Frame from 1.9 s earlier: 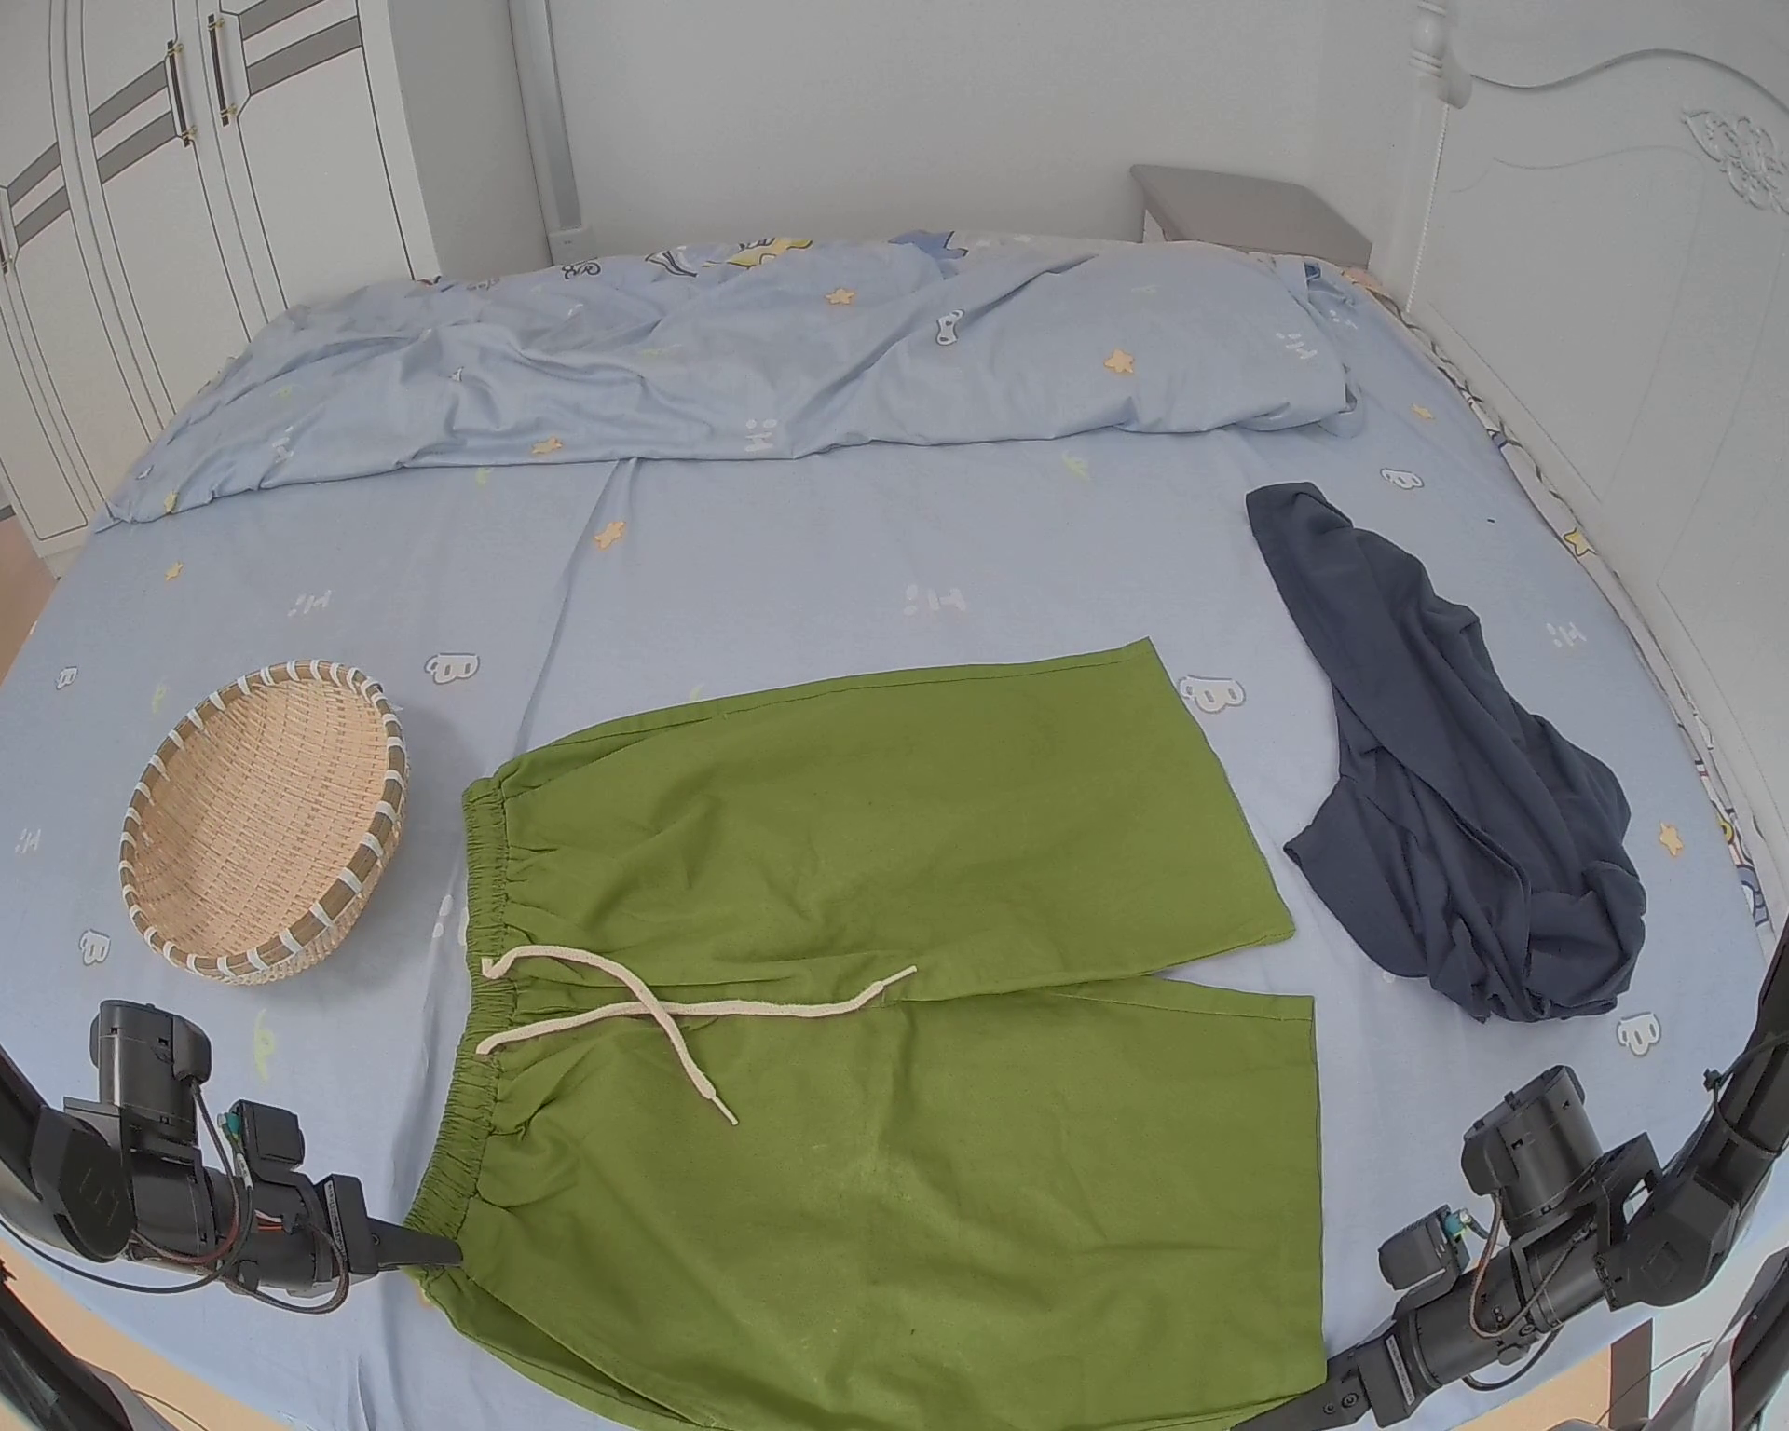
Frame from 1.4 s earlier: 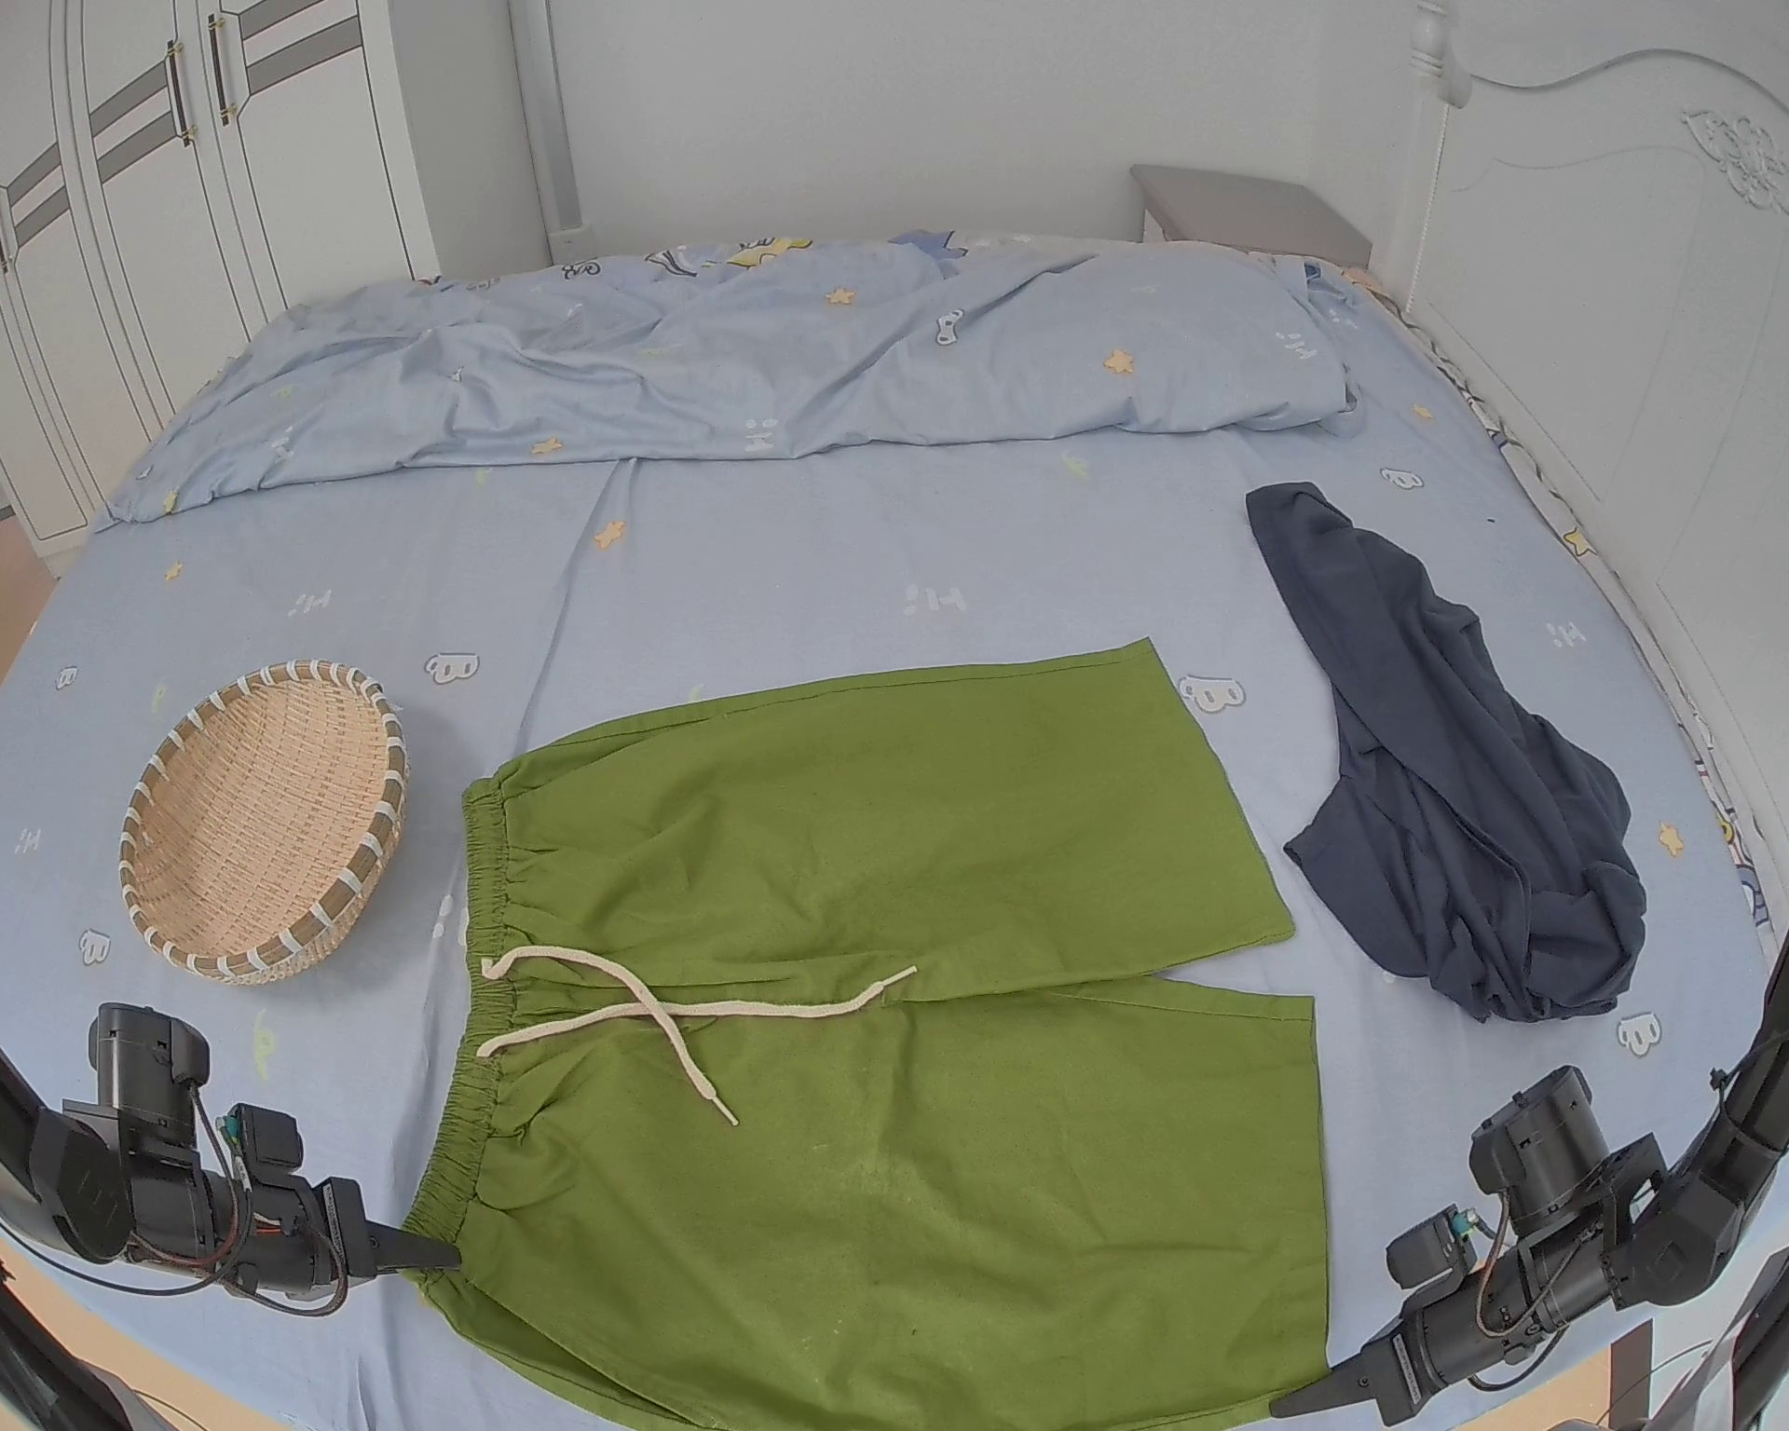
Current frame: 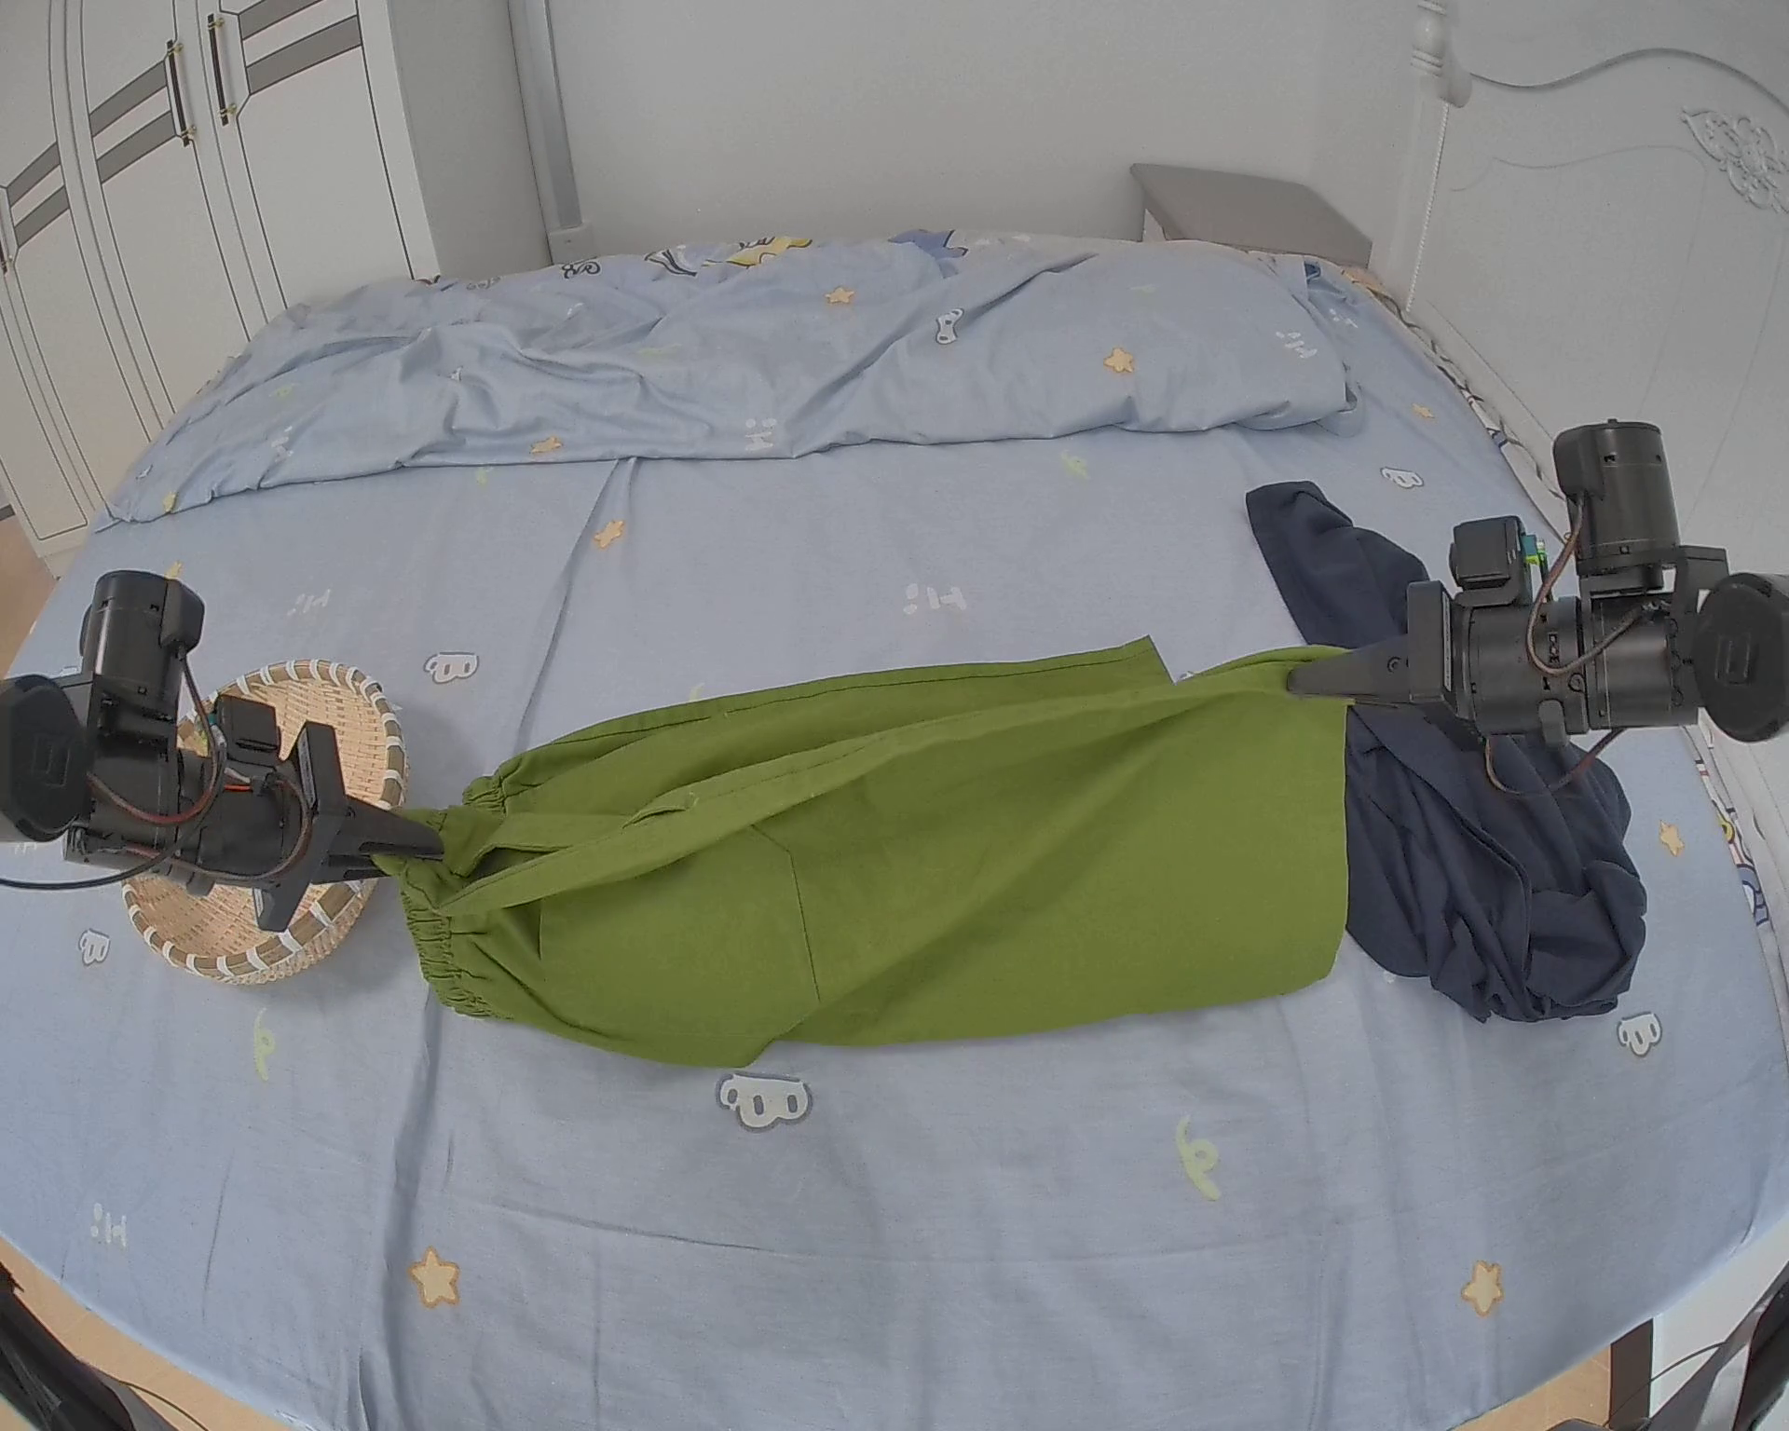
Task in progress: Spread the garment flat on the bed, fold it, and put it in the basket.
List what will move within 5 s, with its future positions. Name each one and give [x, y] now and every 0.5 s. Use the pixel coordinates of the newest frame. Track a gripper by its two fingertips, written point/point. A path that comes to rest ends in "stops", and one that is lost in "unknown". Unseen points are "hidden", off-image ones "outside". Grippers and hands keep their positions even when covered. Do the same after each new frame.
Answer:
green shorts: [894, 861] [894, 833] [894, 811] [885, 815] [876, 821] stops
robot's left gripper: [421, 846]/[430, 835] [449, 803]/[457, 792] [444, 771]/[452, 760] [450, 768]/[459, 757] [454, 775]/[462, 764] [437, 804]/[505, 713] [445, 815]/[512, 721] [423, 926]/[497, 866] [456, 921]/[528, 869] [480, 927]/[553, 879] [487, 924]/[554, 882]
robot's right gripper: [1284, 686]/[1291, 690] [1252, 613]/[1258, 618] [1222, 564]/[1228, 568] [1213, 588]/[1220, 592] [1195, 605]/[1201, 608] [1146, 604]/[1220, 643] [1164, 655]/[1239, 696] [1234, 694]/[1307, 745] [1247, 682]/[1318, 734] stops

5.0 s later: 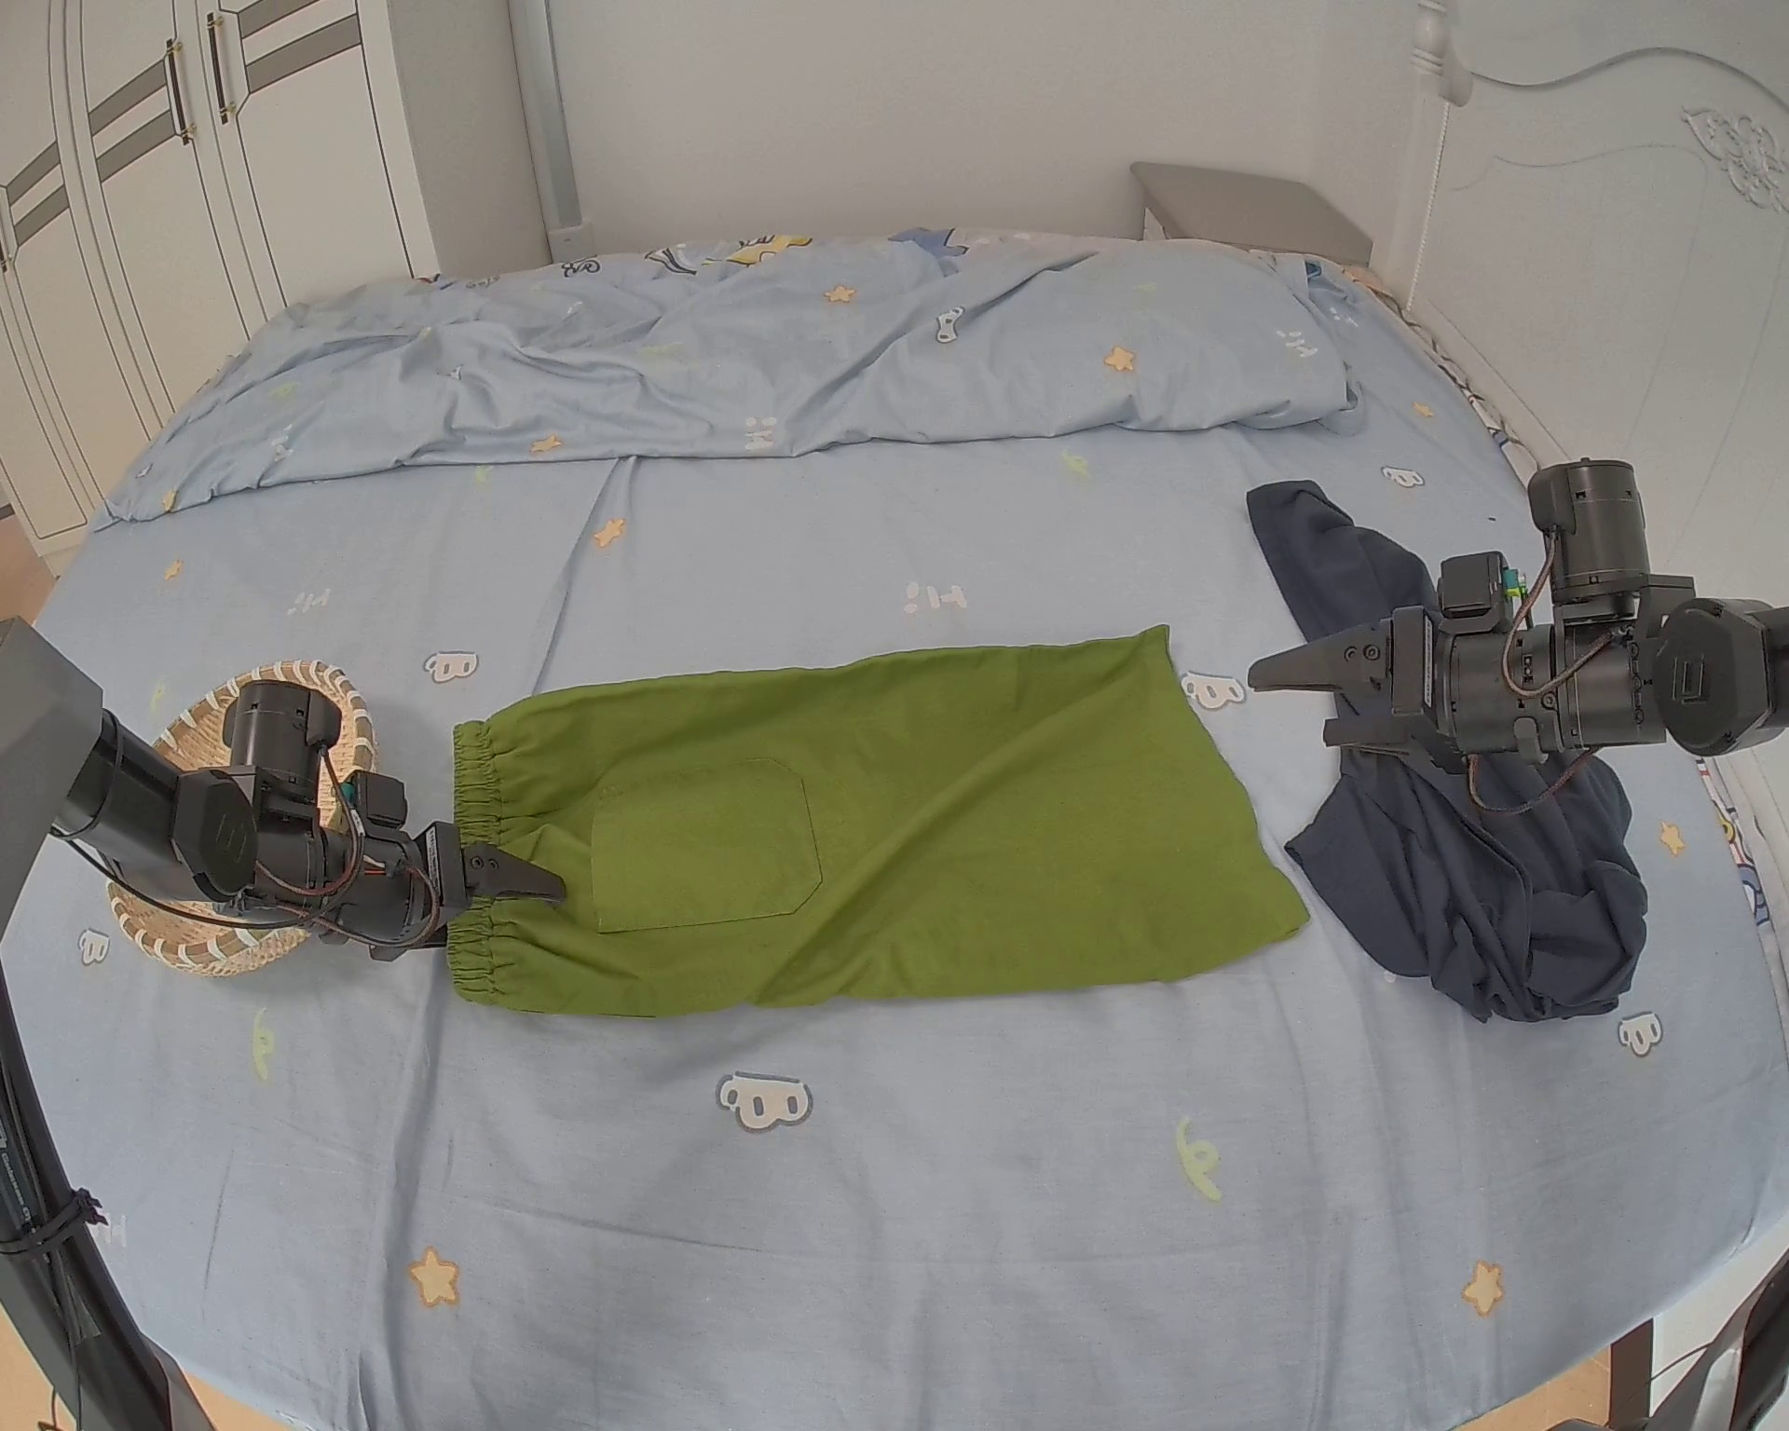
green shorts: [864, 827] [861, 825] [859, 825] [858, 825] [859, 825] [860, 825] [863, 822] [869, 837] [869, 922] [867, 1085] [863, 1157]
robot's left gripper: [487, 924]/[554, 882] [509, 906]/[521, 899] [504, 894]/[516, 887] [506, 893]/[517, 886] [507, 893]/[518, 886] [508, 894]/[519, 887] [507, 891]/[518, 884] [496, 912]/[507, 904] [456, 983]/[467, 978] [418, 1125]/[430, 1122] [418, 1184]/[430, 1183]
robot's right gripper: [1246, 683]/[1318, 735] [1245, 684]/[1317, 736] [1216, 749]/[1290, 788] [1185, 811]/[1258, 844] [1164, 829]/[1225, 867] [1153, 837]/[1215, 876] [1204, 843]/[1209, 847] [1226, 840]/[1231, 845] [1258, 903]/[1263, 908] [1279, 1108]/[1284, 1111] [1281, 1222]/[1286, 1222]

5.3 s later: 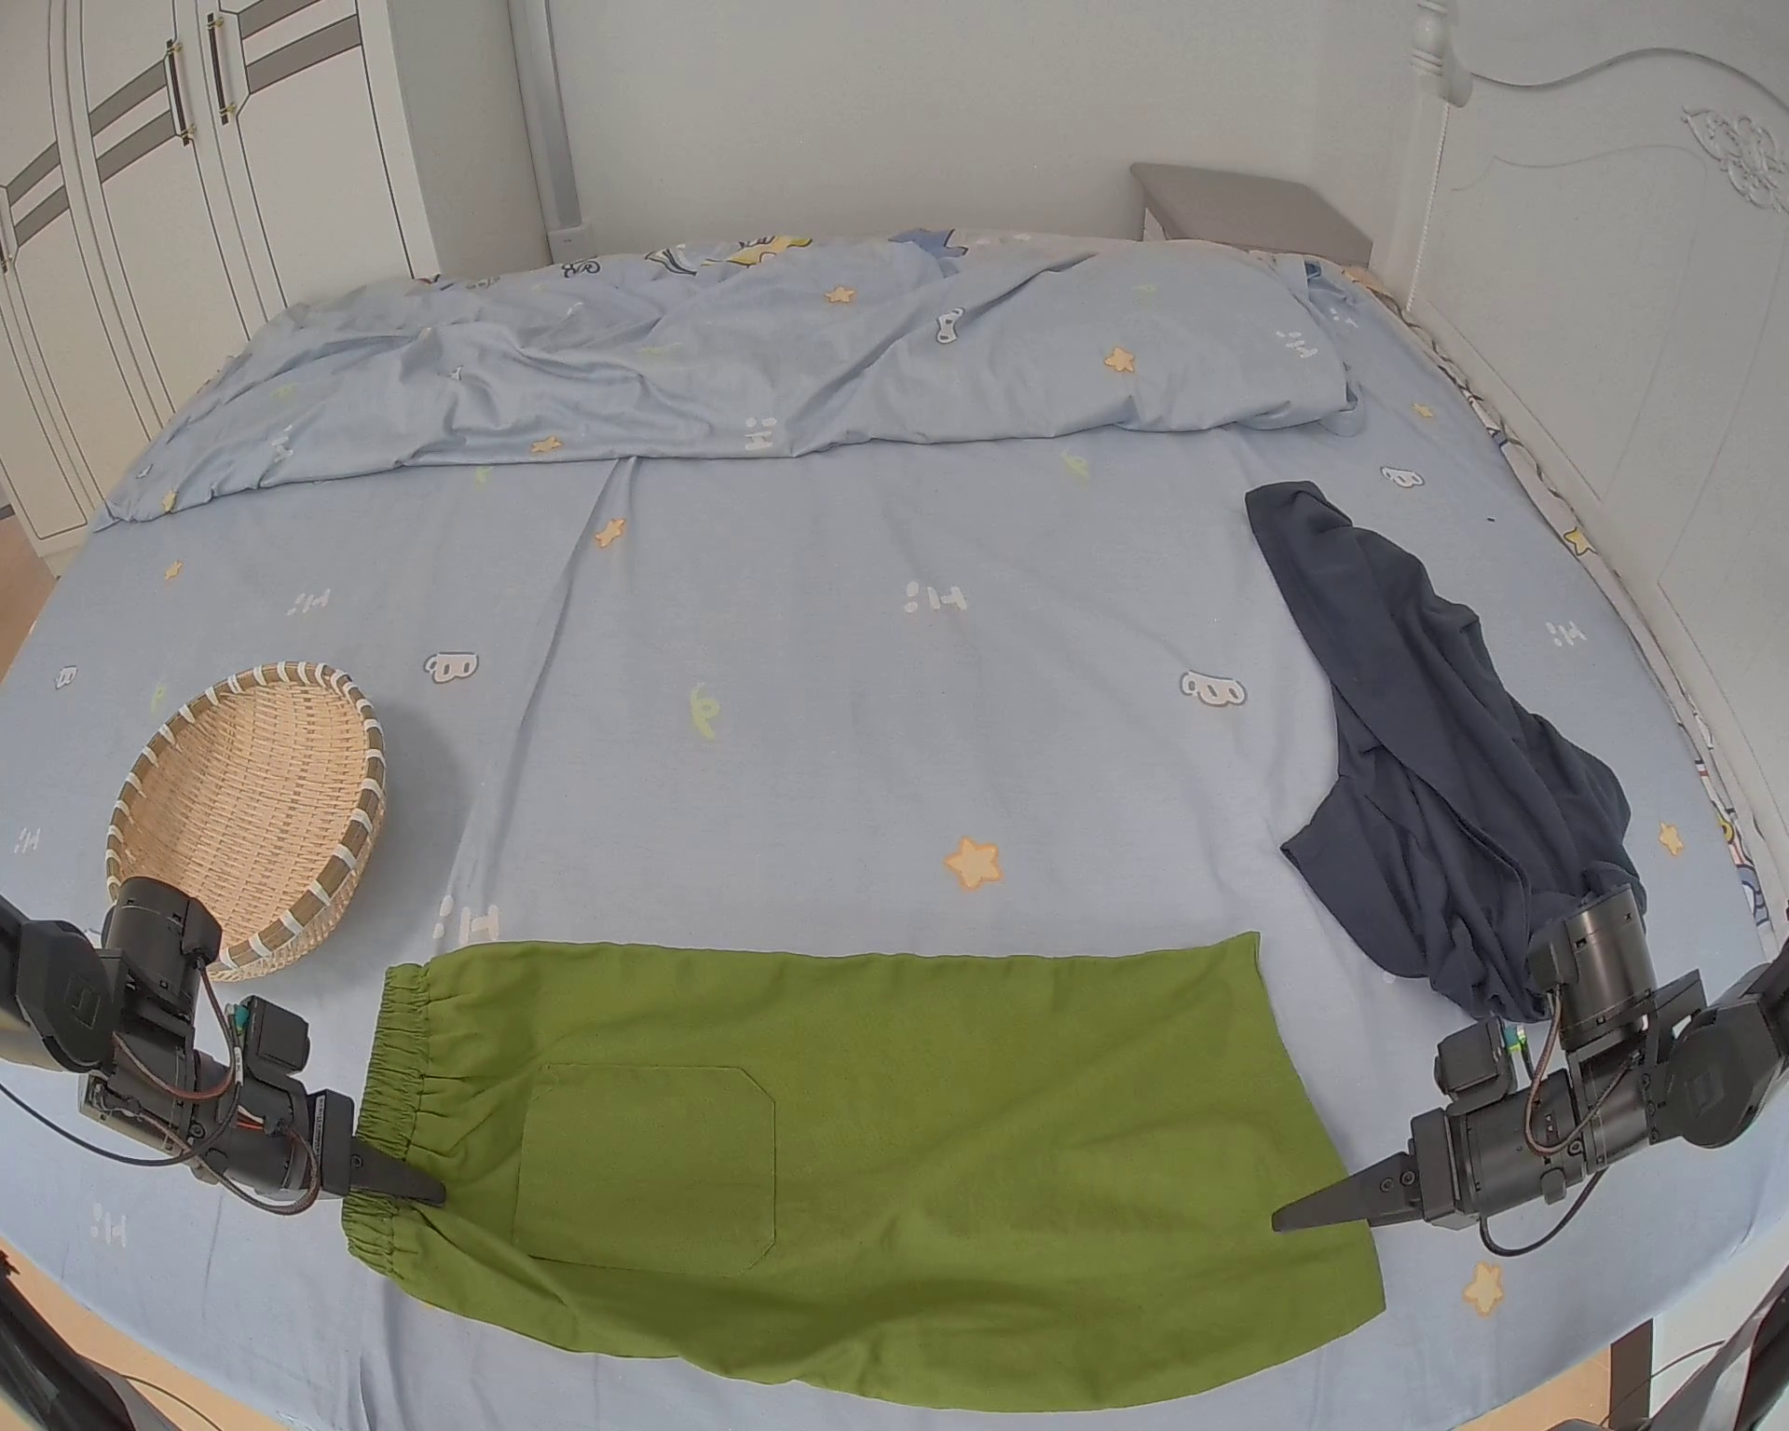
green shorts: [858, 1168] [805, 1177] [762, 1166] [731, 1154] [784, 1147] [871, 1150] [934, 1162] [964, 1172] [981, 1179] [1001, 1191] [1001, 1191]
robot's left gripper: [419, 1181]/[432, 1180] [356, 1161]/[370, 1161] [272, 1091]/[286, 1090] [311, 1098]/[327, 1102] [452, 1111]/[472, 1125] [687, 1111]/[711, 1130] [910, 1147]/[938, 1169] [1030, 1171]/[1057, 1192] [1070, 1201]/[1096, 1222] [1157, 1095]/[1340, 1195] [1085, 1061]/[1256, 1134]
robot's right gripper: [1270, 1224]/[1297, 1227] [1275, 1142]/[1337, 1145] [1326, 944]/[1384, 954] [1380, 905]/[1427, 914] stops

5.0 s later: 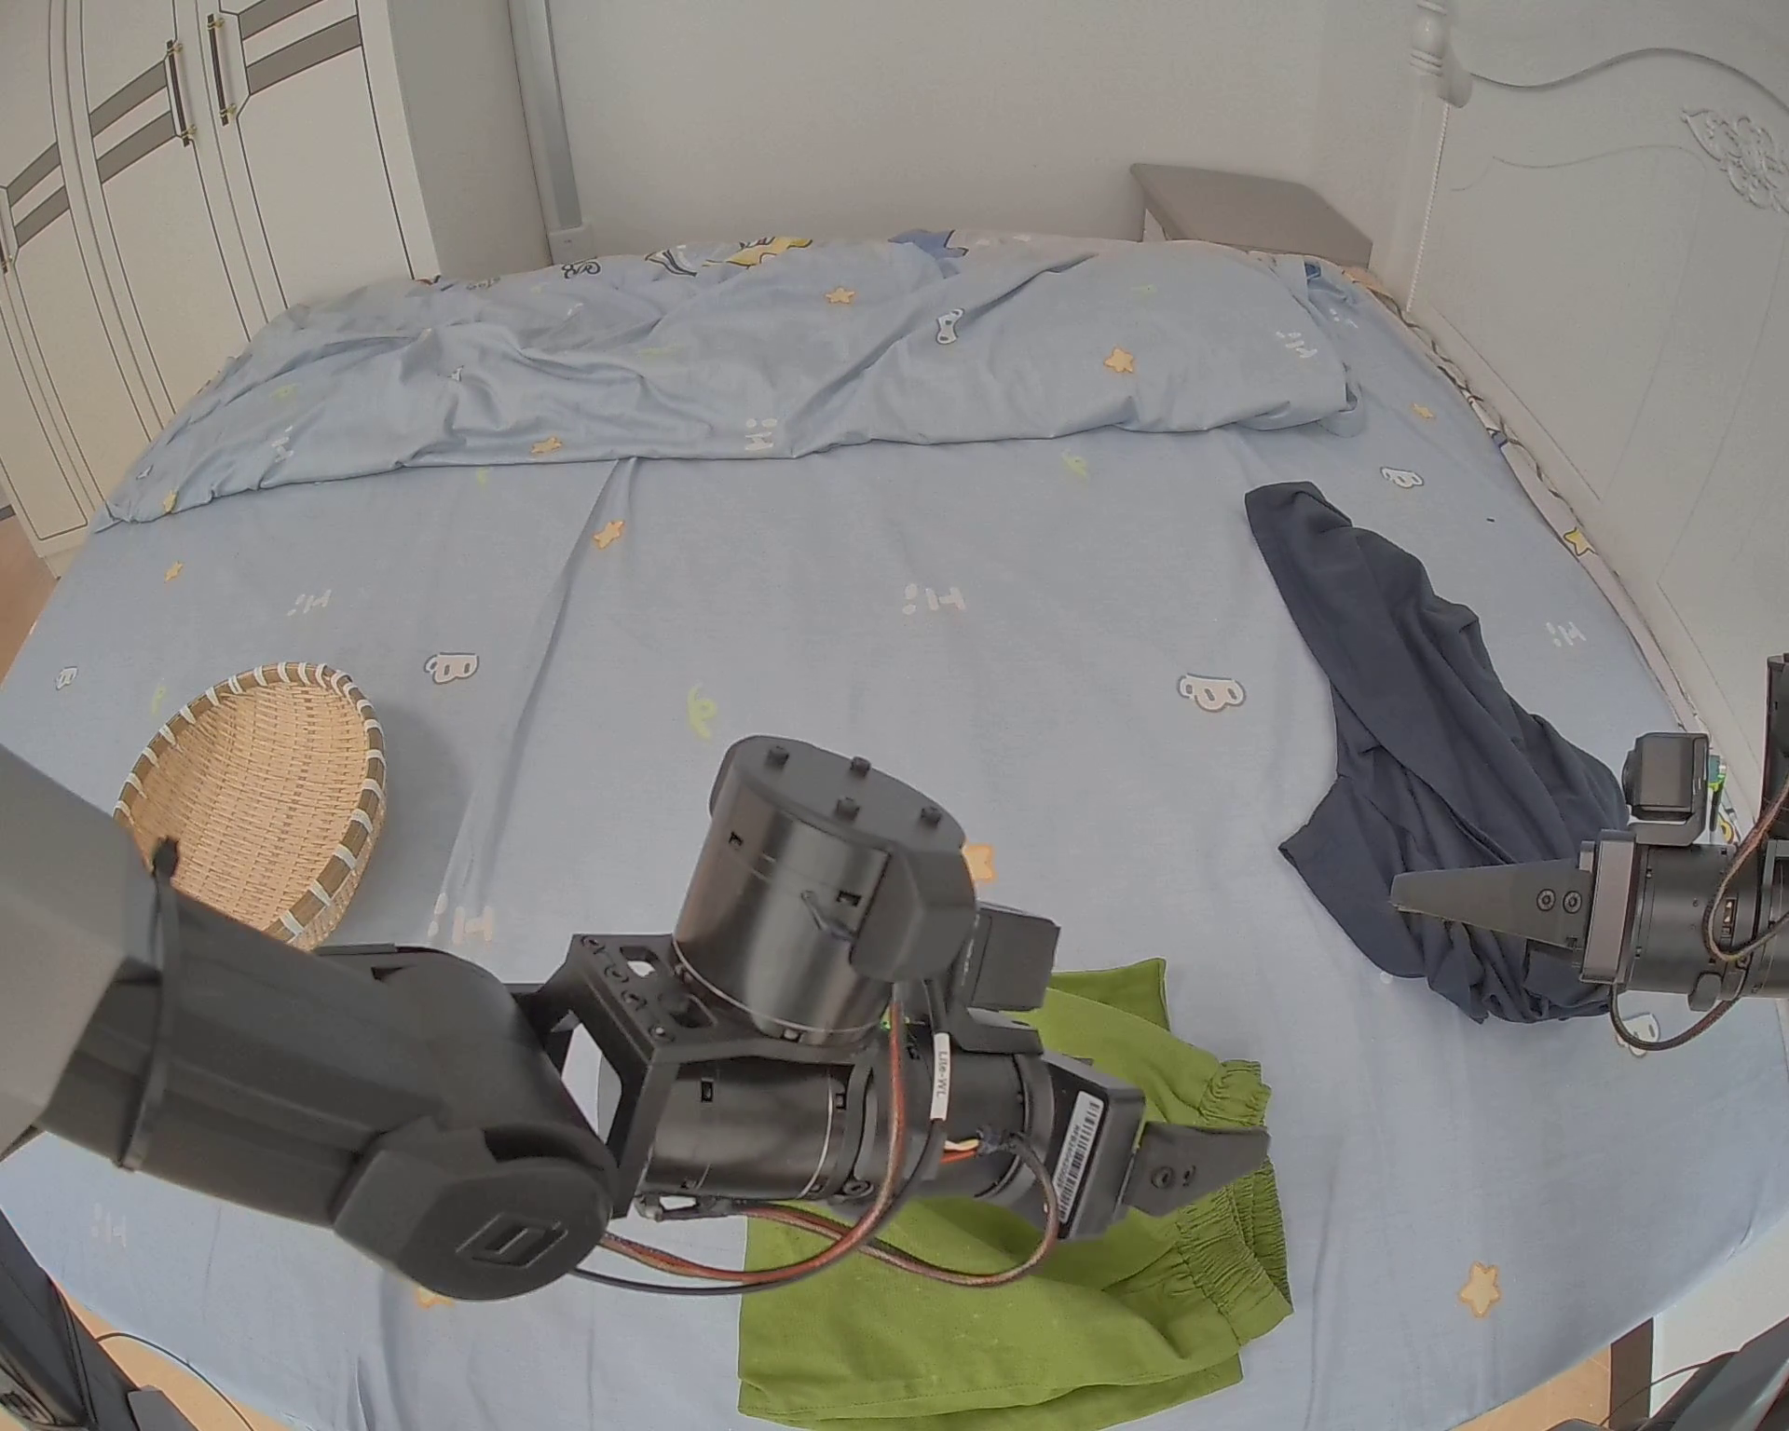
green shorts: [1001, 1191] [1001, 1191] [1001, 1191] [1001, 1191] [1001, 1191] [1001, 1191] [1001, 1191] [958, 1179] [869, 1126] [836, 1070] [836, 1069]
wicker basket: [246, 822] [246, 822] [246, 822] [246, 822] [246, 822] [246, 822] [246, 822] [246, 822] [246, 822] [246, 822] [303, 826]
robot's left gripper: [1085, 1061]/[1256, 1134] [1104, 1043]/[1258, 1057] [986, 985]/[1130, 951] [757, 1091]/[868, 1070] [729, 1176]/[833, 1172] [810, 1189]/[916, 1194] [841, 1197]/[947, 1196] [822, 1173]/[830, 1172] [764, 1074]/[772, 1070] [744, 996]/[752, 991] [744, 995]/[751, 990]
robot's right gripper: [1389, 896]/[1434, 904] [1387, 903]/[1431, 909] [1259, 1082]/[1316, 1051] [1123, 1160]/[1199, 1124] [1156, 1076]/[1230, 1074] [1222, 1003]/[1289, 1011] [1317, 906]/[1364, 923] [1325, 893]/[1371, 911] [1345, 807]/[1382, 859] [1352, 784]/[1382, 840] [1353, 782]/[1382, 837]

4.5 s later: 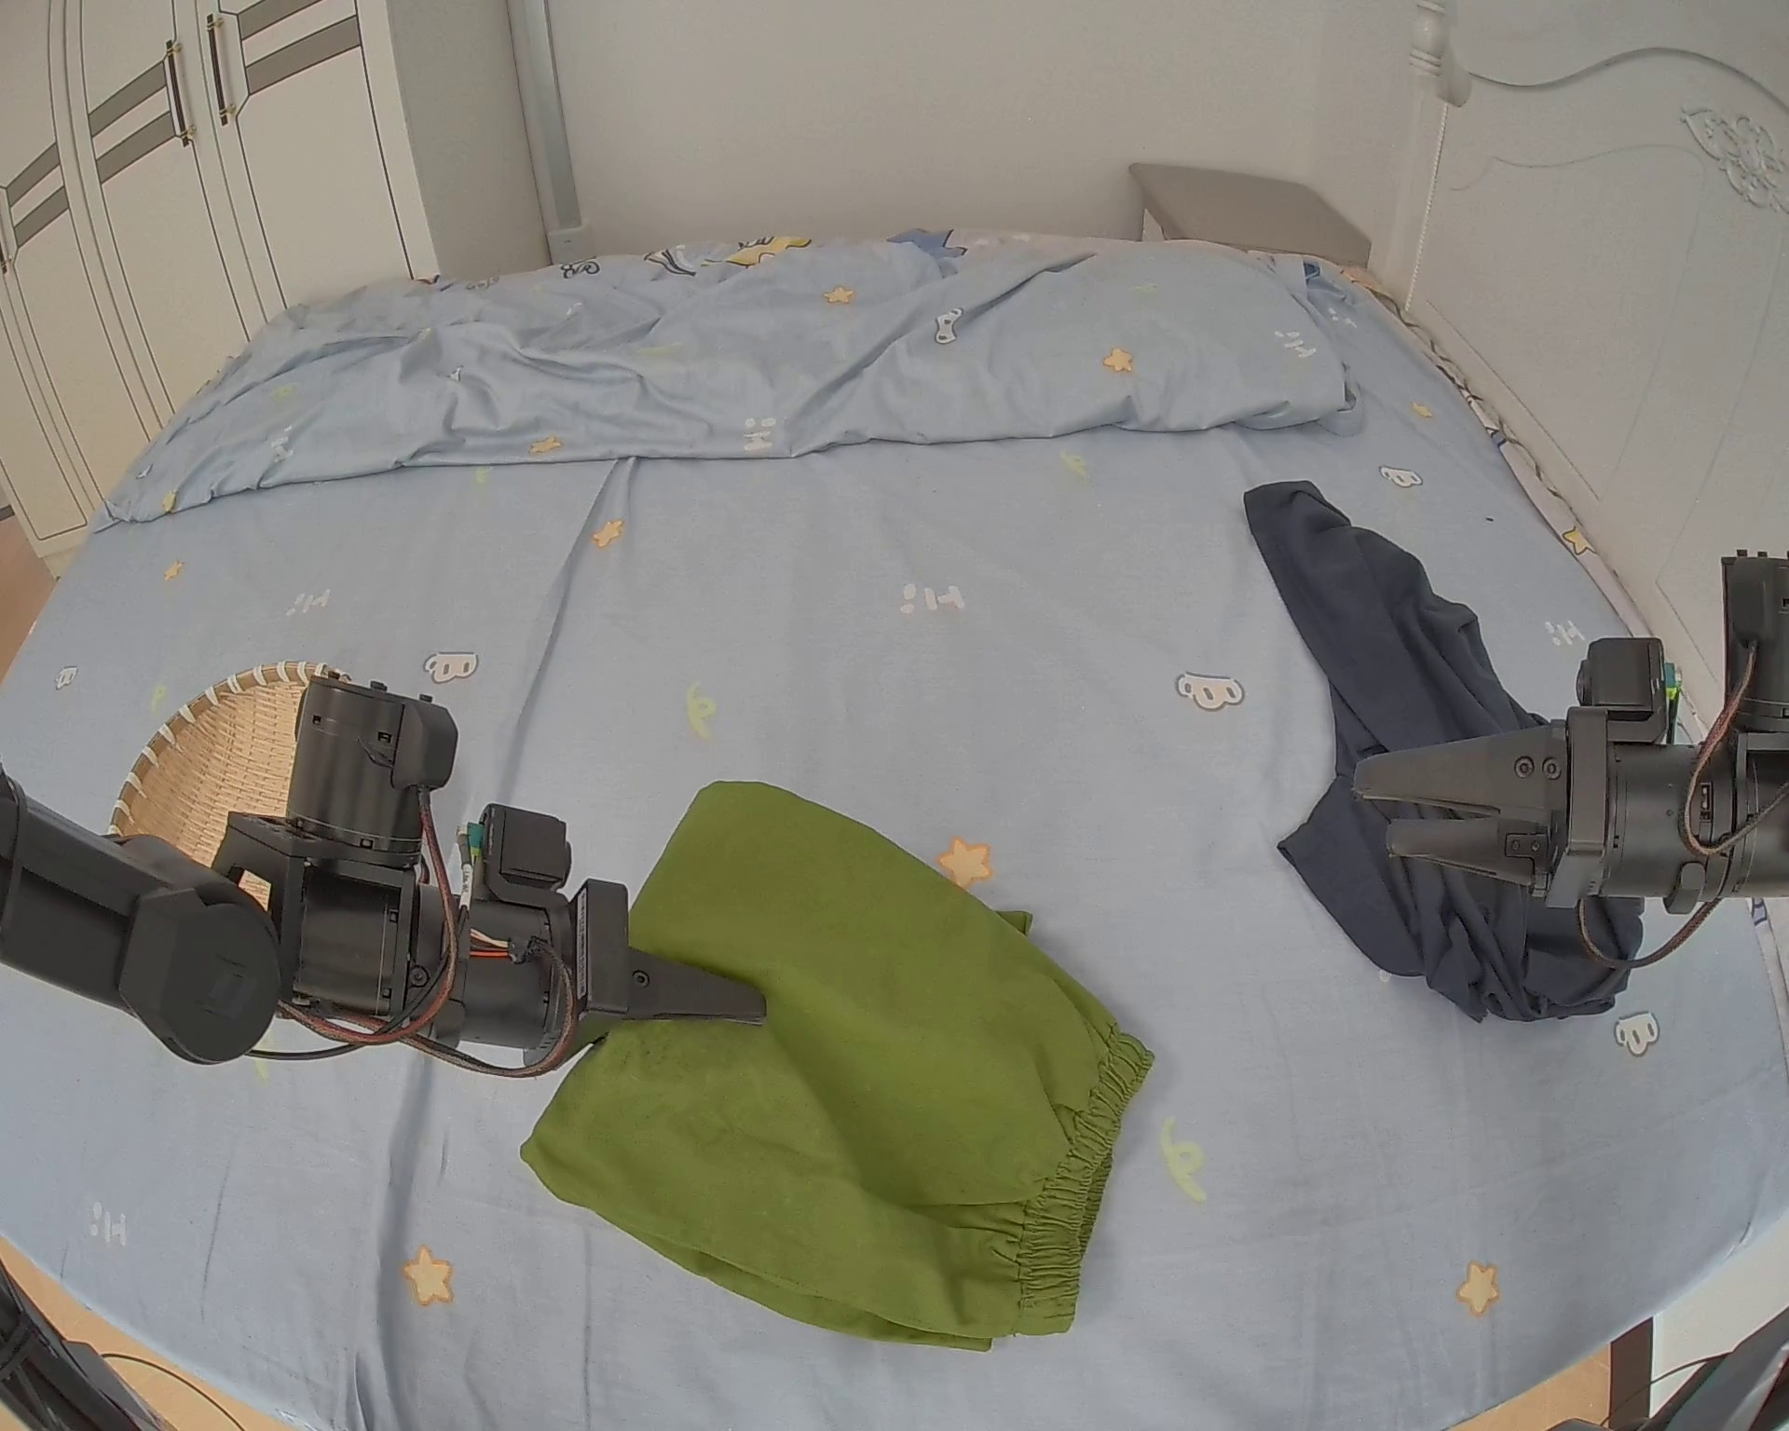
green shorts: [836, 1070] [836, 1069] [832, 1065] [800, 1044] [703, 931] [594, 771] [517, 708] [455, 731] [442, 778] [450, 806] [449, 807]
wicker basket: [246, 822] [303, 826] [359, 832] [397, 841] stops
robot's left gripper: [744, 996]/[752, 991] [744, 995]/[751, 990] [747, 999]/[755, 995] [732, 961]/[740, 959] [607, 909]/[616, 914] [543, 655]/[553, 658] [408, 523]/[417, 523] [344, 568]/[352, 566] [310, 698]/[318, 696] [315, 784]/[323, 781] [355, 814]/[363, 812]

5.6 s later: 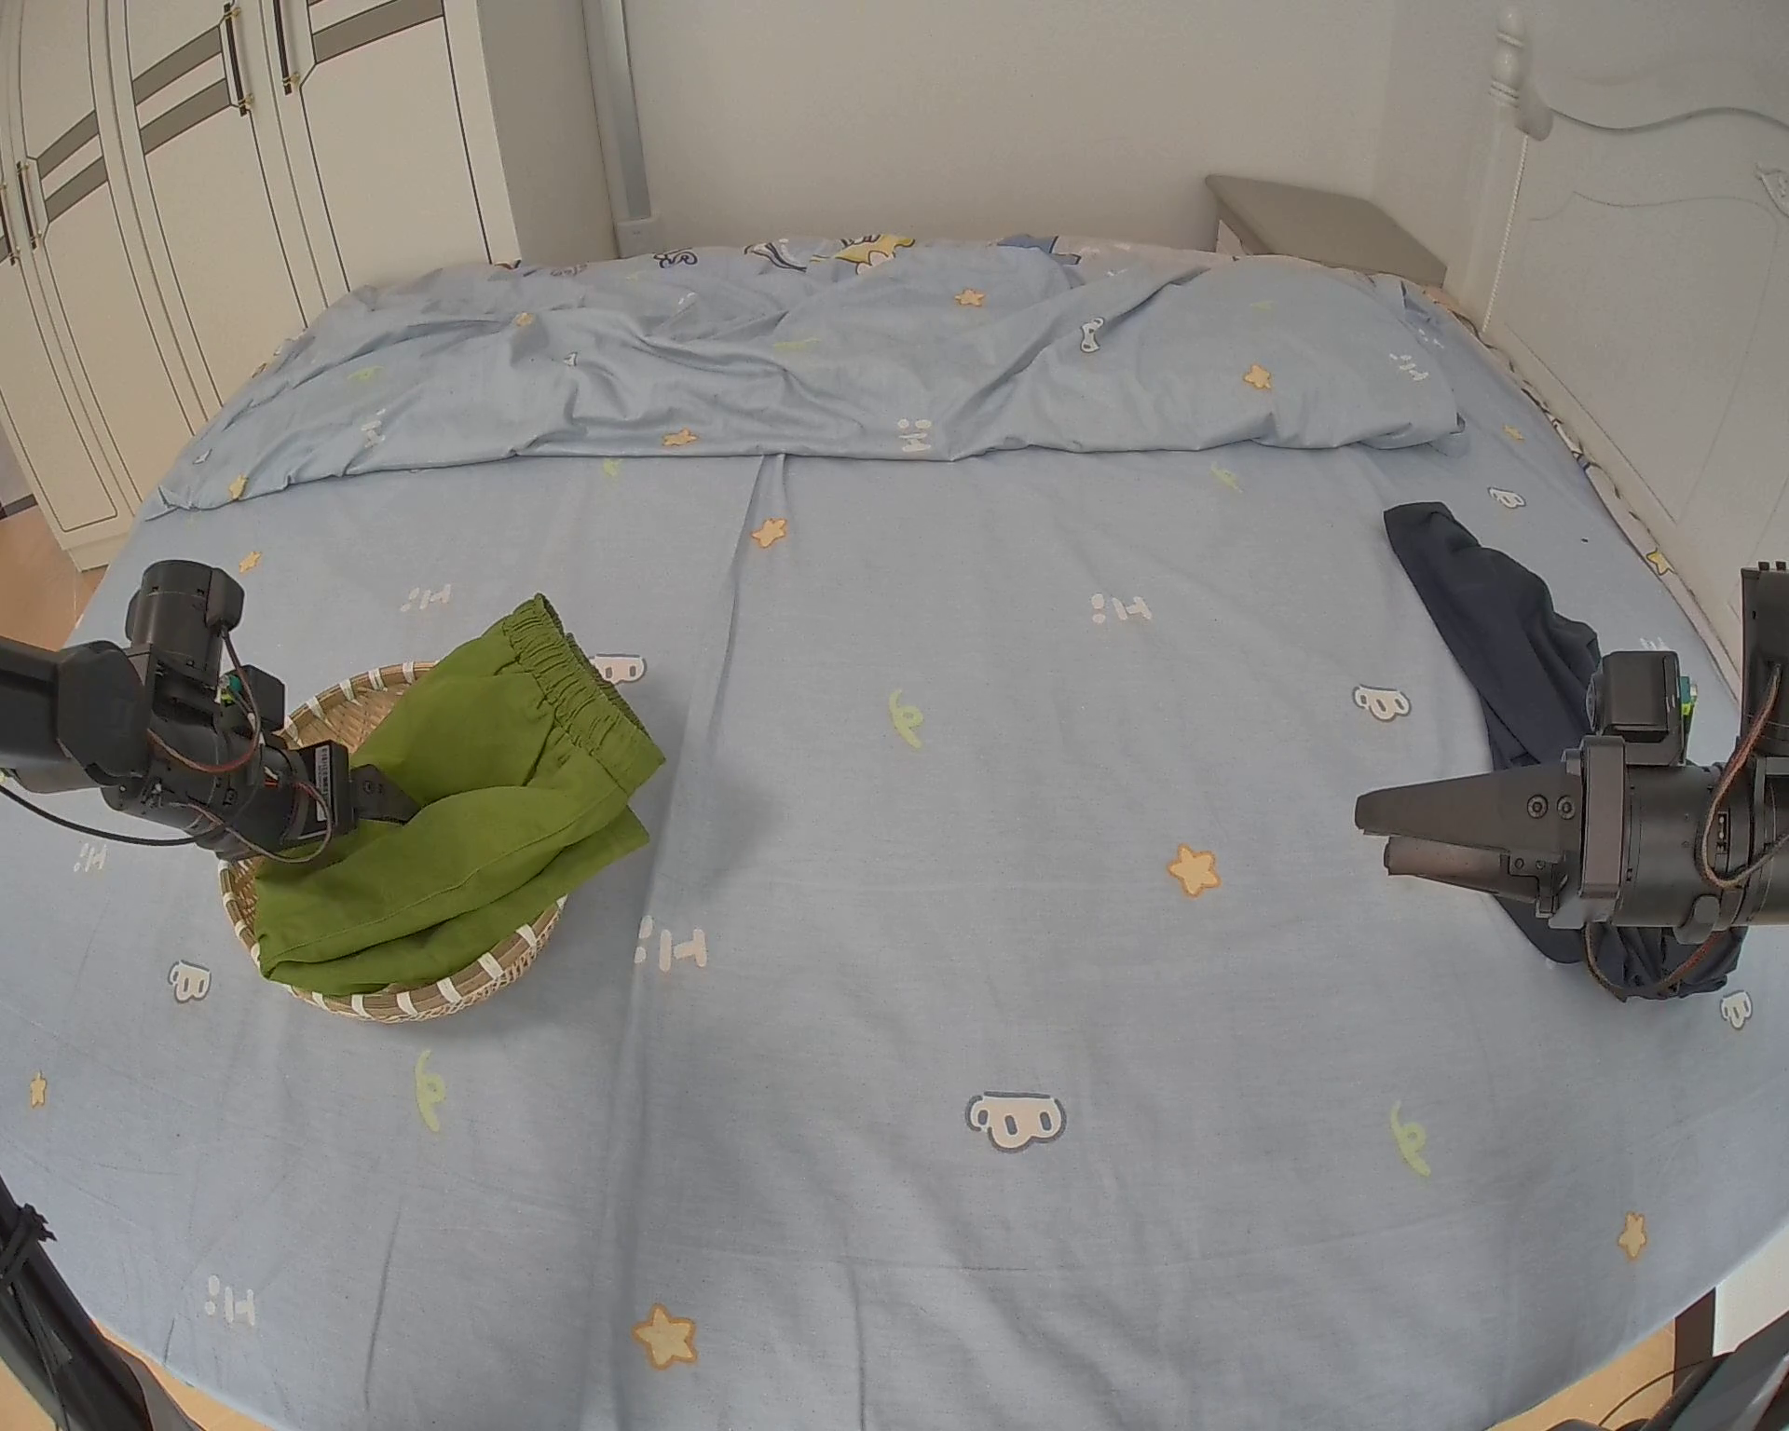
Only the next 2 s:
robot's left gripper: [305, 832]/[408, 809] [163, 765]/[272, 748] [30, 778]/[119, 774] [66, 1202]/[171, 1308] [44, 1162]/[163, 1240]
robot's right gripper: [1352, 819]/[1380, 858] [1350, 816]/[1376, 850] [1512, 1023]/[1510, 934] [1643, 1358]/[1653, 1197] [1626, 1362]/[1686, 1222]

